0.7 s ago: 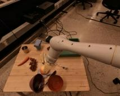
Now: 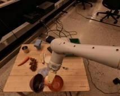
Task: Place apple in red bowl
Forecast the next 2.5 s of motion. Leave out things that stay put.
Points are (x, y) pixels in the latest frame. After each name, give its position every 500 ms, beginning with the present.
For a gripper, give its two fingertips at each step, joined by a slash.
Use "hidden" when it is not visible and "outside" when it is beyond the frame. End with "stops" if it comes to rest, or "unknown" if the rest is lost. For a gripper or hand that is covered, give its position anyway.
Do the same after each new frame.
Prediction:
apple: (49, 81) (55, 81) (57, 79) (57, 78) (56, 78) (56, 77)
robot's right gripper: (51, 77)/(51, 76) (57, 78)/(58, 78) (58, 76)/(58, 76) (58, 77)/(60, 73) (55, 80)/(59, 69) (54, 81)/(58, 69)

